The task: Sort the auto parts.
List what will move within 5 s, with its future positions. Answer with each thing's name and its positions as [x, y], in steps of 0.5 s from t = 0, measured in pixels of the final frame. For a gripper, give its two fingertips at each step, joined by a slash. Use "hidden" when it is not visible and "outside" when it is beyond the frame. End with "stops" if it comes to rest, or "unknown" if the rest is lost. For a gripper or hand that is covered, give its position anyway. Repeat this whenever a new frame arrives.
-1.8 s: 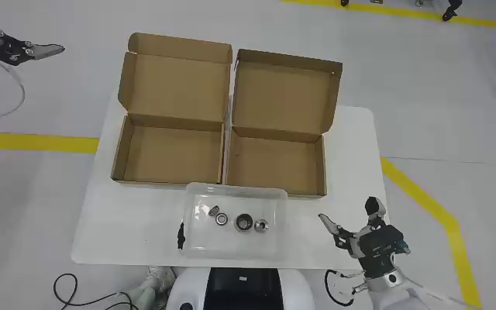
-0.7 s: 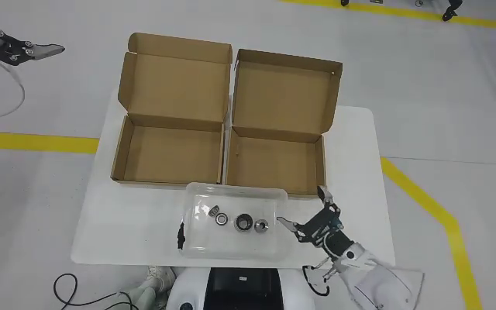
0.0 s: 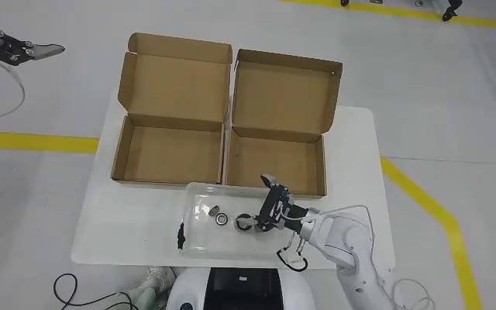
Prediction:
large dark metal sleeve: [243, 222] [243, 222] [243, 222] [243, 222] [243, 222] [242, 222] [233, 217] [226, 202] [222, 184] [225, 154] [223, 132]
robot's right gripper: [237, 224]/[261, 176] [235, 237]/[253, 184] [238, 241]/[249, 199] [236, 239]/[244, 203] [238, 243]/[243, 208] [238, 233]/[240, 216] [227, 228]/[231, 209] [218, 217]/[223, 196] [216, 200]/[222, 175] [217, 179]/[227, 147] [208, 146]/[221, 106]

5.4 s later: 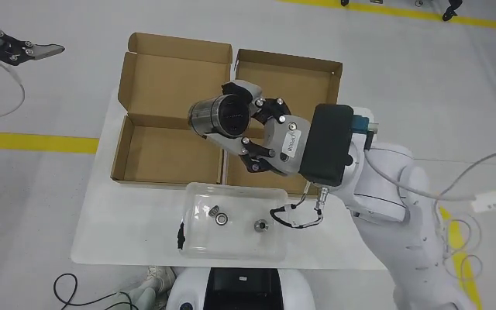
large dark metal sleeve: [219, 117] [230, 135] [246, 141] [250, 147] [250, 155] [247, 158] stops
robot's right gripper: [206, 140]/[219, 101] [219, 156]/[231, 123] [230, 150]/[245, 131] [239, 149]/[253, 134] [237, 156]/[248, 144] [234, 158]/[245, 147] [233, 160]/[243, 150] [232, 160]/[245, 148] [233, 157]/[249, 142] [230, 158]/[249, 135] [230, 194]/[248, 155]

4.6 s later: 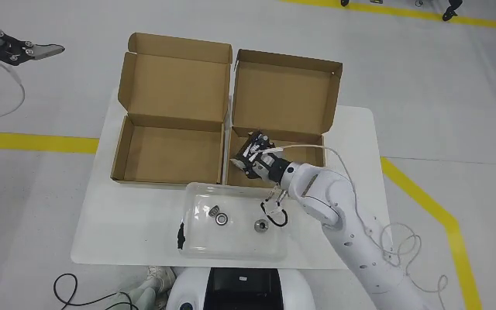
small silver metal cylinder: [261, 226] [261, 226] [261, 226] [261, 226] hidden hidden hidden hidden hidden hidden [238, 154]
robot's right gripper: [229, 165]/[249, 138] [232, 197]/[249, 157] [252, 214]/[262, 187] [256, 240]/[266, 205] [256, 246]/[264, 212] [257, 243]/[266, 211] [259, 233]/[263, 219] [248, 223]/[250, 216] [231, 198]/[234, 190] [228, 160]/[232, 150] [230, 159]/[235, 148]

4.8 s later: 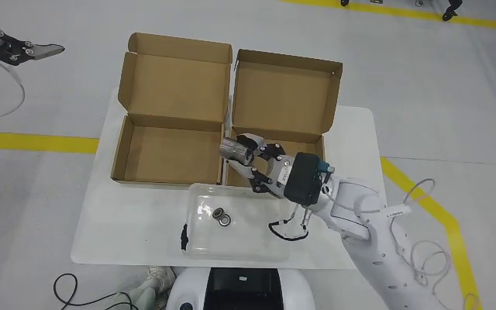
small silver metal cylinder: [236, 152] [240, 157] [243, 160] [247, 160] hidden hidden hidden hidden hidden hidden [266, 165]
robot's right gripper: [228, 160]/[233, 149] [234, 162]/[239, 150] [237, 180]/[241, 165] [242, 175]/[246, 162] [231, 158]/[235, 148] [248, 148]/[253, 143] [259, 161]/[264, 157] [260, 168]/[265, 164] [260, 166]/[265, 162] [256, 166]/[265, 159] [254, 162]/[267, 151]

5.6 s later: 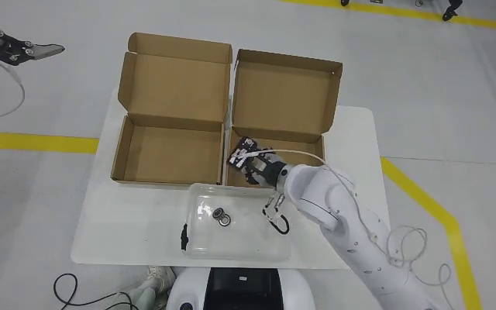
tapered roller bearing: [218, 213] [218, 213] [218, 213] hidden hidden hidden hidden hidden hidden [197, 168] [203, 152]
robot's right gripper: [235, 169]/[248, 149] [225, 205]/[233, 180] [223, 230]/[231, 206] [218, 232]/[227, 209] [213, 232]/[223, 207] [213, 228]/[220, 208] [212, 219]/[214, 214] [206, 217]/[207, 212] [203, 204]/[205, 198] [189, 173]/[192, 165] [193, 161]/[196, 152]

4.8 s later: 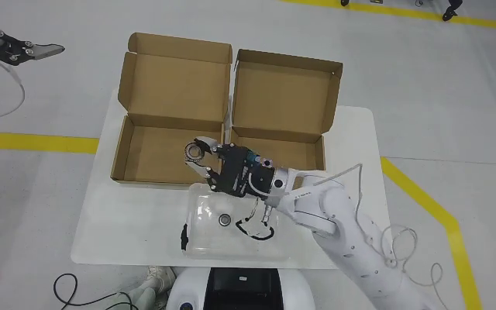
tapered roller bearing: [195, 152] [215, 153] [222, 149] [225, 144] [220, 139] [204, 144] hidden hidden hidden hidden [198, 163]
robot's right gripper: [186, 162]/[190, 154] [206, 161]/[211, 152] [237, 165]/[243, 155] [231, 160]/[235, 151] [212, 145]/[217, 139] [197, 149]/[200, 144] [190, 159]/[193, 154] [186, 167]/[189, 162] [182, 164]/[193, 147] [172, 154]/[185, 134] [177, 170]/[191, 143]

